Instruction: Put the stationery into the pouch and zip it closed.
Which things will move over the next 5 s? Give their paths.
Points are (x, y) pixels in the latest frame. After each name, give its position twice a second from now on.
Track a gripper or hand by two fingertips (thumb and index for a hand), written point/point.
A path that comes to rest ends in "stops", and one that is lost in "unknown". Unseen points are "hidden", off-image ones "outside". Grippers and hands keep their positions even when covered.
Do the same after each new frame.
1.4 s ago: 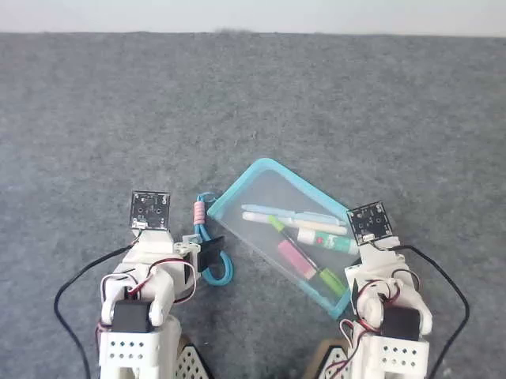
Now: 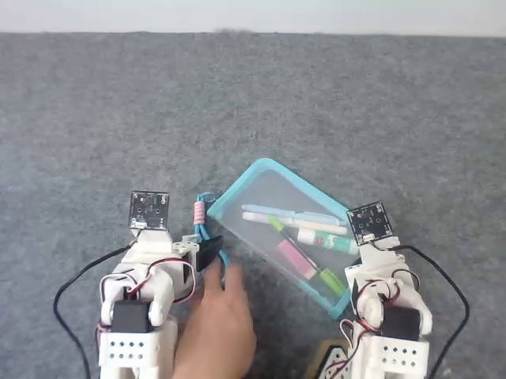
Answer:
translucent blue zip pouch: (288, 235) (283, 246) (289, 278) (287, 280) (285, 276) (276, 260) (260, 232) (191, 213) (87, 203) (25, 197) hidden
light blue pen: (293, 215) (285, 228) (281, 265) (281, 265) (284, 260) (270, 247) (247, 226) hidden hidden hidden hidden
white and lilac pen: (294, 223) (289, 236) (289, 270) (290, 271) (291, 269) (277, 253) (254, 228) hidden hidden hidden hidden
green and black marker: (307, 255) (308, 266) (310, 293) (308, 297) (306, 294) (303, 276) (290, 242) (207, 204) (80, 168) (5, 146) hidden
green and white glue stick: (328, 241) (326, 248) (327, 266) (320, 270) (320, 268) (305, 251) (276, 217) hidden hidden hidden hidden
pink eraser: (296, 259) (300, 273) (322, 305) (317, 307) (316, 304) (303, 286) (286, 247) (204, 194) (80, 136) (5, 101) hidden
human hand: (244, 296)/(234, 265) (282, 320)/(288, 283) (311, 280)/(333, 267) (267, 332)/(281, 268) (208, 313)/(275, 266) (183, 302)/(250, 261) (189, 298)/(238, 257) outside outside outside outside

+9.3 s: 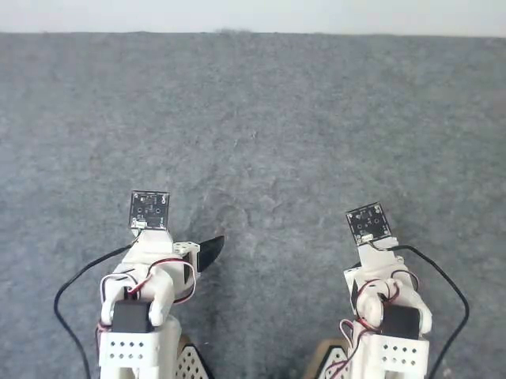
light blue pen: hidden hidden hidden hidden hidden hidden hidden (291, 212) (303, 204) (309, 201) (309, 201)
white and lilac pen: hidden hidden hidden hidden hidden (43, 186) (229, 217) (303, 210) (349, 194) (368, 188) (368, 188)
green and black marker: hidden hidden hidden hidden hidden (6, 237) (204, 267) (276, 264) (299, 270) (289, 250) (296, 221)
green and white glue stick: hidden hidden hidden hidden hidden hidden (269, 304) (288, 253) (295, 234) (297, 230) (298, 230)
pink eraser: hidden hidden hidden hidden hidden hidden (286, 291) (278, 230) (282, 209) (285, 206) (285, 206)
human hand: outside outside outside outside outside (109, 262)/(99, 233) (256, 266)/(246, 238) (285, 243)/(257, 206) (307, 288)/(295, 247) (300, 282)/(294, 251) outside

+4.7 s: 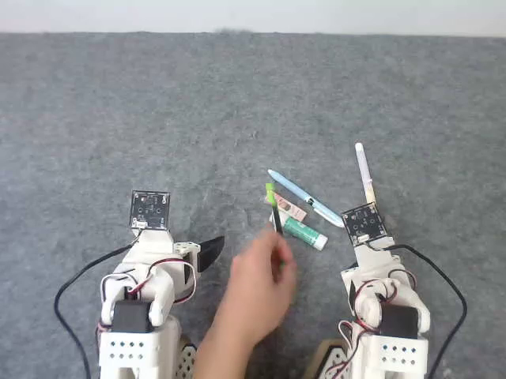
translucent blue zip pouch: hidden hidden hidden hidden hidden hidden hidden hidden hidden (4, 373) (137, 186)
green and black marker: (277, 233) (309, 214) (340, 194) stops
human hand: (288, 261)/(278, 237) outside outside outside outside outside outside outside outside outside (106, 302)/(95, 285)

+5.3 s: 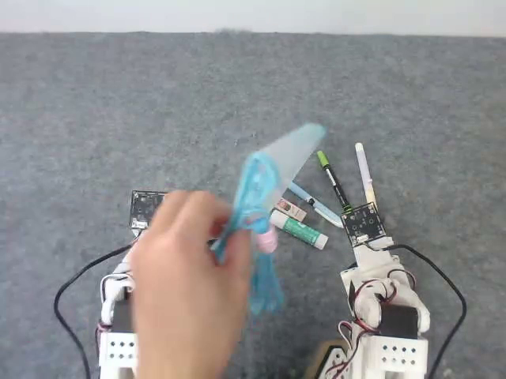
translucent blue zip pouch: (269, 193) (263, 175) (260, 164) stops
left gripper: (224, 236)/(152, 229) (224, 236)/(152, 229) (224, 236)/(152, 229) (224, 236)/(152, 229) (224, 236)/(152, 229) (213, 221)/(143, 217) (198, 202)/(131, 201) (189, 190)/(124, 189) (212, 193)/(148, 185) (248, 197)/(188, 182) (217, 159)/(145, 167)
right gripper: (356, 249)/(364, 246) (356, 249)/(364, 246) (356, 249)/(364, 246) (356, 249)/(364, 246) (356, 249)/(364, 246) (362, 242)/(370, 239) (370, 233)/(378, 231) (358, 214)/(366, 211) (332, 206)/(340, 202) (335, 207)/(343, 205) (293, 228)/(301, 223)
human hand: (242, 233)/(231, 210) (214, 236)/(221, 196) outside outside outside outside outside outside outside outside outside

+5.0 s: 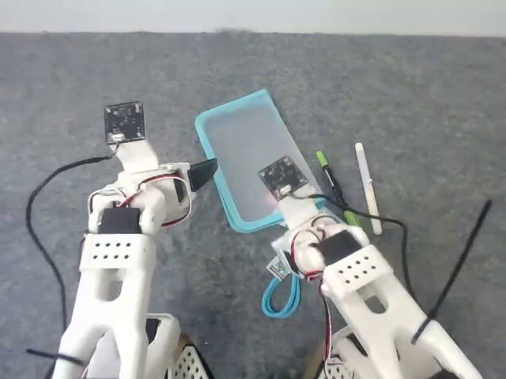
translucent blue zip pouch: (260, 164) (260, 164) (260, 164) (260, 164) (260, 164) (260, 164) (260, 164) (258, 170) (245, 145) (229, 150) (237, 146)
left gripper: (217, 159)/(145, 167) (217, 159)/(145, 167) (217, 159)/(145, 168) (217, 159)/(146, 168) (217, 162)/(147, 170) (217, 164)/(148, 171) (218, 167)/(150, 170) (222, 171)/(170, 172) (236, 193)/(185, 188) (217, 178)/(161, 177) (178, 167)/(115, 170)
right gripper: (293, 228)/(301, 223) (294, 235)/(308, 231) (298, 233)/(311, 230) (301, 232)/(313, 229) (304, 230)/(313, 227) (307, 227)/(313, 225) (323, 212)/(330, 208) (311, 199)/(319, 195) (311, 160)/(319, 156) (274, 168)/(282, 163) (267, 207)/(274, 202)

